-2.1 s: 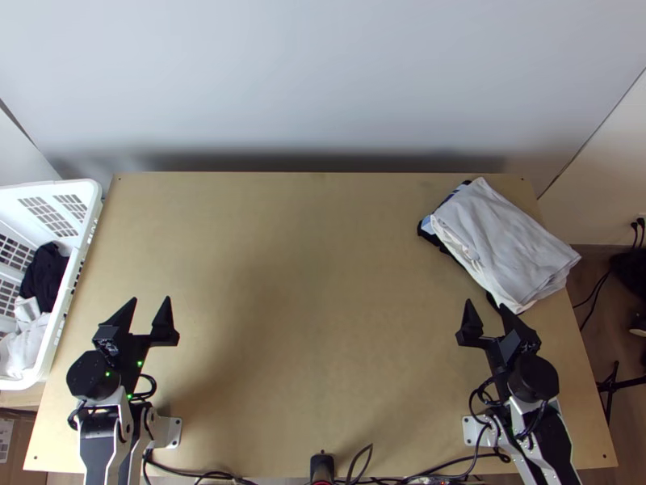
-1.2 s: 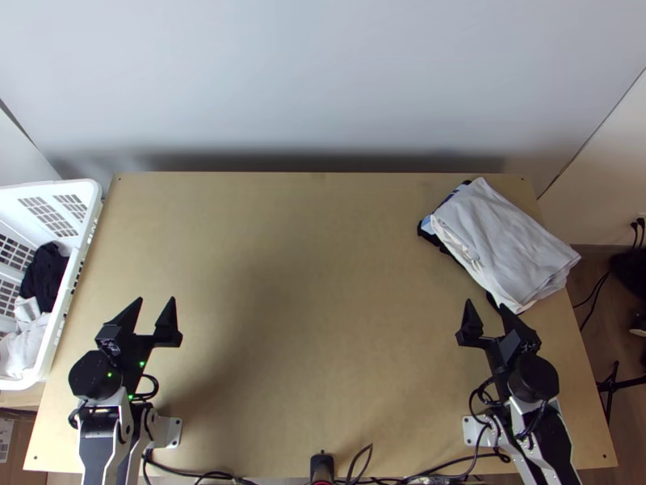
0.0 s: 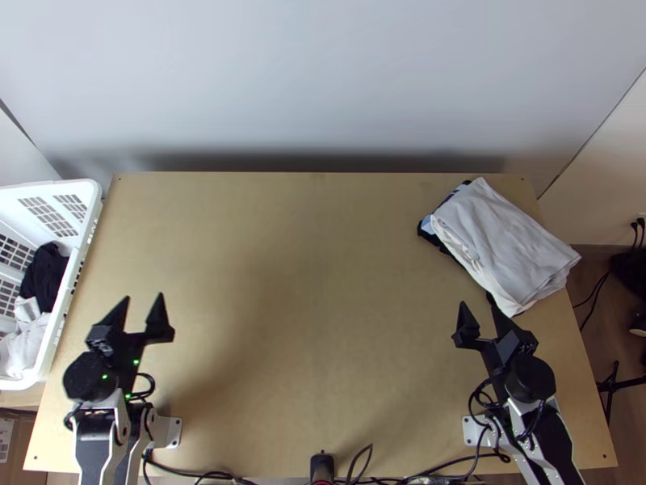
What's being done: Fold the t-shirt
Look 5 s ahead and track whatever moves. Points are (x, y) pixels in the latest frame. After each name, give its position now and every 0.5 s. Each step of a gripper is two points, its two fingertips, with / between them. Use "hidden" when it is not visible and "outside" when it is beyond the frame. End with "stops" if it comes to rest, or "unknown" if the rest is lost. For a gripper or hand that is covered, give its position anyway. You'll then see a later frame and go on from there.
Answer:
white t-shirt: (20, 341) (20, 341) hidden (20, 341) (20, 341) (20, 341) (20, 341) (20, 341) (20, 341) (20, 321) (73, 287)
robot's left gripper: (133, 297)/(168, 295) (113, 274)/(149, 265) (53, 238)/(88, 216) (57, 242)/(87, 219) (77, 246)/(104, 226) (26, 265)/(52, 242) outside/(17, 288) (20, 331)/(41, 307) (33, 337)/(53, 315) (27, 306)/(27, 306) outside
robot's right gripper: (458, 302)/(492, 306) (458, 302)/(492, 307) (464, 299)/(498, 304) (465, 298)/(500, 303) (468, 298)/(504, 303) (469, 299)/(505, 305) (471, 298)/(507, 304) (475, 296)/(512, 304) stops

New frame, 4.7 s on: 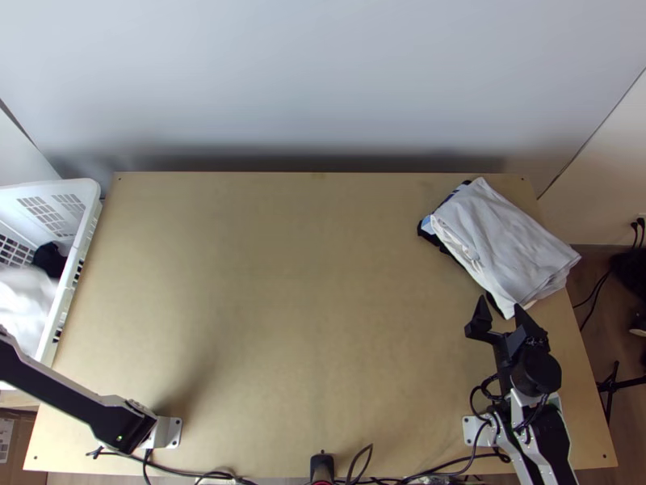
white t-shirt: (20, 308) (108, 273) (204, 254) (260, 278) (268, 281) (277, 284) (282, 286) (282, 286) (283, 285) (292, 270) (309, 256)
robot's left gripper: outside (23, 169)/(23, 169) (213, 207)/(213, 207) (325, 277)/(326, 278) (353, 291)/(378, 307) (308, 236)/(336, 246) (257, 226)/(287, 231) (234, 226)/(264, 227) (212, 227)/(242, 226) stops
robot's right gripper: (478, 295)/(515, 303) (481, 294)/(518, 302) (478, 289)/(517, 292) (461, 257)/(503, 254) (425, 235)/(466, 236) (375, 252)/(413, 240) (323, 283)/(353, 259) (281, 287)/(306, 259) (288, 270)/(292, 266) (309, 210)/(310, 210) (385, 160)/(386, 160)

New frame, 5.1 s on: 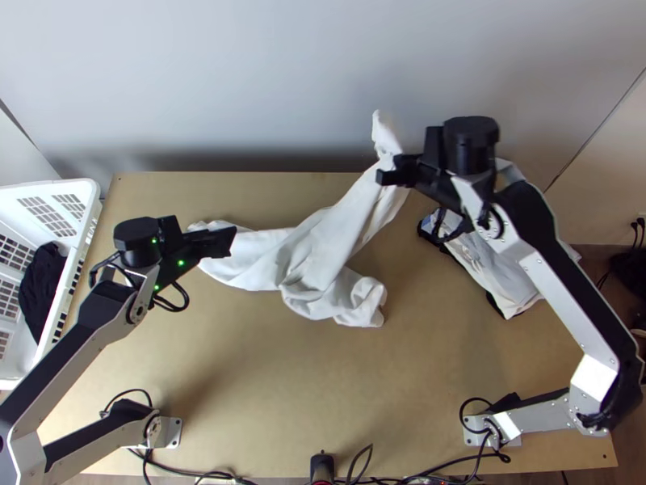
robot's left gripper: (212, 234)/(241, 232) (220, 245)/(249, 244) (222, 248)/(251, 248) (218, 247)/(247, 246) (215, 248)/(244, 246) (201, 250)/(229, 247) (200, 248)/(227, 245) (207, 249)/(234, 245) stops
robot's right gripper: (392, 155)/(392, 155) (410, 149)/(446, 151) (358, 224)/(398, 225) (301, 285)/(334, 270) (280, 333)/(307, 308) (273, 318)/(293, 295) (287, 238)/(288, 238) (313, 225)/(337, 221) (335, 209)/(363, 216) (359, 195)/(387, 207) (365, 203)/(395, 216)

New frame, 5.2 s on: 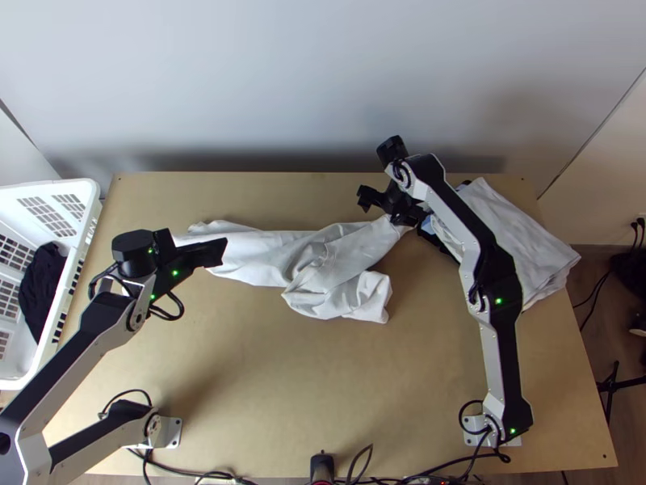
white t-shirt: (318, 260) (317, 259) (315, 218) (319, 284) (310, 369) (327, 348) (351, 300) (366, 273) (374, 259) stops
robot's left gripper: (203, 246)/(231, 242) (194, 246)/(222, 241) (200, 243)/(228, 238) (205, 246)/(231, 239) (209, 248)/(234, 241) (208, 244)/(233, 237) (213, 247)/(239, 241) (229, 261)/(255, 260) (237, 270)/(263, 271) (237, 281)/(264, 285) (237, 280)/(264, 285)
robot's right gripper: (363, 212)/(393, 224) (371, 217)/(375, 218) (349, 123)/(351, 124) (289, 235)/(289, 233) (292, 320)/(291, 319) (339, 176)/(340, 176) (409, 136)/(410, 136) (438, 108)/(440, 108) (444, 95)/(467, 101) (371, 217)/(411, 218) (379, 274)/(417, 269)

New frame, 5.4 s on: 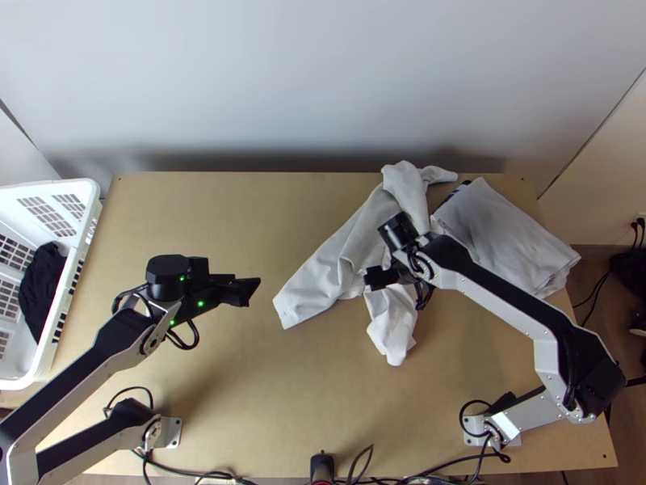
white t-shirt: (372, 259) (372, 259) (371, 259) (370, 259) (371, 259) (371, 259) (371, 254) (313, 192) (333, 224) (344, 218) (387, 226)
robot's left gripper: (236, 279)/(263, 284) (234, 278)/(262, 282) (234, 293)/(261, 298) (255, 329)/(279, 326) (275, 323)/(298, 319) (282, 323)/(304, 320) (284, 274)/(284, 274) (183, 133)/(183, 133) (45, 114)/(45, 114) (141, 153)/(141, 153) (120, 179)/(120, 179)
robot's right gripper: (373, 279)/(406, 270) (384, 278)/(395, 274) (391, 261)/(392, 260) (392, 255)/(393, 255) (396, 257)/(396, 257) (398, 256)/(399, 256) (396, 224)/(397, 224) (437, 118)/(438, 118) (625, 86)/(625, 85) (489, 84)/(490, 84) (591, 154)/(591, 154)

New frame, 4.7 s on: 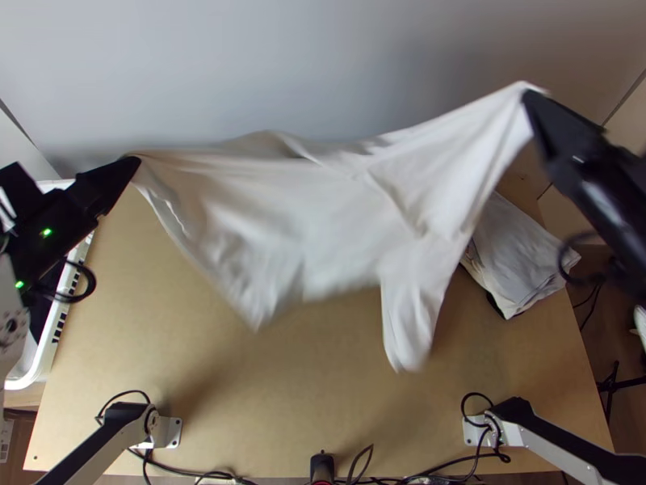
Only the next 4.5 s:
white t-shirt: (348, 215) (383, 276) (363, 354) (359, 375) (354, 405) (335, 402) (317, 365) (309, 332) (297, 299) (296, 291)
robot's left gripper: (146, 161)/(146, 161) (119, 227)/(119, 227) (59, 241)/(59, 241) (30, 243)/(30, 243) (36, 281)/(36, 281) (134, 302)/(134, 302) (216, 236)/(216, 236) (211, 213)/(211, 213) (198, 191)/(198, 191) (193, 186)/(204, 164)
robot's right gripper: (521, 85)/(521, 85) (604, 220)/(604, 220) outside outside outside (565, 444)/(563, 442) (401, 272)/(401, 271) (395, 198)/(396, 198) (400, 177)/(400, 177) (393, 149)/(414, 170)

